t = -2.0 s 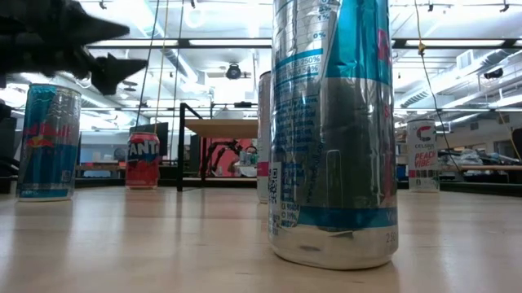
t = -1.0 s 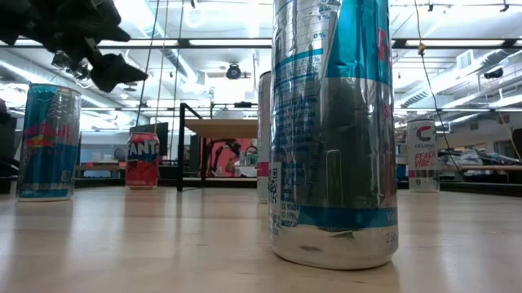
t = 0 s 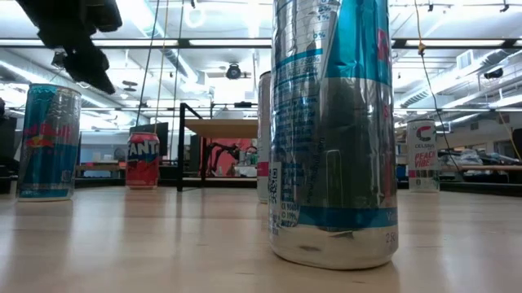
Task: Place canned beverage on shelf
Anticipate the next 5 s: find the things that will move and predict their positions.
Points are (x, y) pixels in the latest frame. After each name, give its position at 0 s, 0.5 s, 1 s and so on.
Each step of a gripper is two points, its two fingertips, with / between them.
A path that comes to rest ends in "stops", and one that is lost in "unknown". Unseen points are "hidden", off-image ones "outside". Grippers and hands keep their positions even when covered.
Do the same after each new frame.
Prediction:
blue and silver Red Bull can: (49, 142) (49, 142) (49, 142) (50, 142) (54, 142) (95, 118) (160, 79) (201, 68) (223, 73) (230, 72) (233, 73)
robot's left gripper: (112, 93)/(96, 61) (92, 115)/(65, 90) (79, 126)/(58, 103) (73, 128)/(51, 105) (70, 124)/(58, 109) (104, 96)/(95, 78) (175, 59)/(170, 45) (213, 48)/(211, 40) (226, 69)/(226, 65) (232, 67)/(231, 61) (241, 55)/(237, 46)
robot's right gripper: (344, 23)/(344, 24) (344, 23)/(344, 24) (344, 23)/(344, 24) (344, 23)/(344, 24) (344, 23)/(344, 24) (344, 23)/(344, 24) (343, 23)/(344, 23) (343, 23)/(344, 23) (343, 23)/(344, 23) (341, 39)/(342, 39) (329, 18)/(329, 20)

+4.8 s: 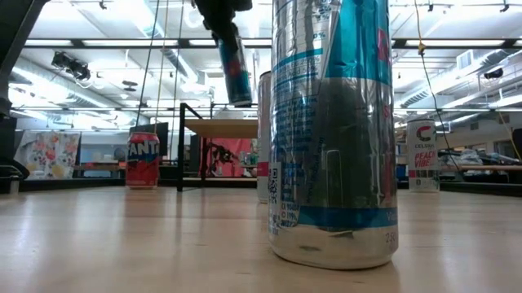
blue and silver Red Bull can: (235, 72) (231, 75) (227, 79) (223, 83) (219, 87) (216, 91) (215, 94) stops
robot's left gripper: (239, 58)/(236, 50) (242, 54)/(238, 46) (241, 55)/(237, 47) (226, 72)/(225, 68) (217, 78)/(217, 73) (217, 81)/(218, 75) (218, 84)/(220, 77) (219, 84)/(221, 77) (223, 83)/(225, 77) (224, 77)/(227, 71) (214, 73)/(217, 65)
robot's right gripper: (335, 27)/(335, 28) (323, 8)/(323, 12) (322, 4)/(322, 10) stops

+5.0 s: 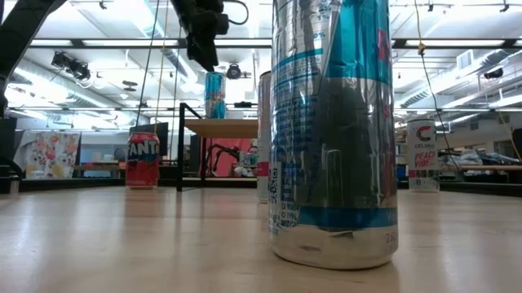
robot's left gripper: (214, 73)/(217, 65) (216, 79)/(220, 72) (217, 79)/(221, 72) (218, 79)/(221, 73) (218, 78)/(221, 72) (219, 63)/(221, 56) (231, 50)/(231, 43) (233, 44)/(233, 40) (222, 50)/(221, 46) (214, 75)/(214, 75) (215, 80)/(215, 80)

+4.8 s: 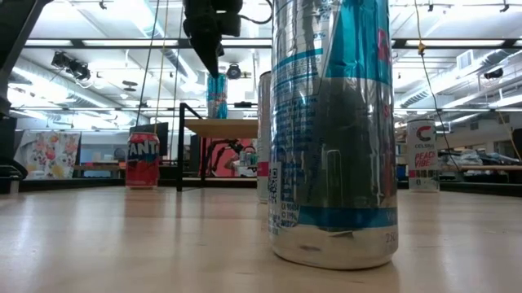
robot's left gripper: (216, 78)/(216, 78) (216, 81)/(216, 81) (215, 83)/(215, 83) (211, 86)/(211, 86) (209, 86)/(209, 86) (213, 74)/(213, 74) (207, 31)/(207, 31) (204, 22)/(204, 21) stops
robot's right gripper: (326, 6)/(327, 14) (326, 6)/(327, 14) (326, 6)/(327, 14) (326, 6)/(327, 14) (326, 6)/(327, 14) outside/(327, 7) outside outside outside outside outside

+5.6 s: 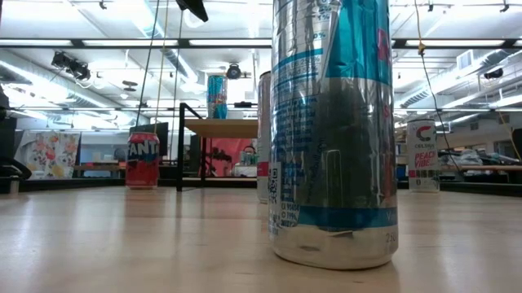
white Celsius Peach Vibe can: (282, 137) (282, 137) (282, 137) (282, 137) (282, 137) (282, 137) (282, 137) (281, 136) (280, 136) (279, 136) (267, 110)
robot's left gripper: (206, 21)/(206, 21) (191, 15)/(191, 15) outside stops
robot's right gripper: outside outside outside outside/(293, 31) (300, 33)/(288, 64) (298, 61)/(290, 83) (297, 71)/(292, 92) (288, 73)/(282, 95) (276, 97)/(274, 111) (276, 101)/(275, 111) (261, 87)/(265, 100)

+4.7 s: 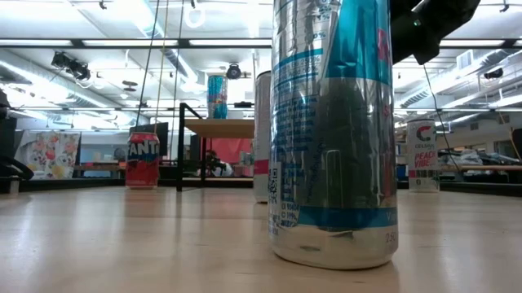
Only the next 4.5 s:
white Celsius Peach Vibe can: (279, 136) (259, 93) (245, 60) (255, 61) (258, 69) (257, 81) (256, 91) (257, 91) (259, 92) (261, 93)
robot's right gripper: (273, 102)/(275, 113) (253, 74)/(259, 86) (240, 31)/(248, 43) (251, 39)/(260, 46) (260, 47)/(268, 55) (251, 70)/(258, 76) (253, 75)/(260, 81) stops

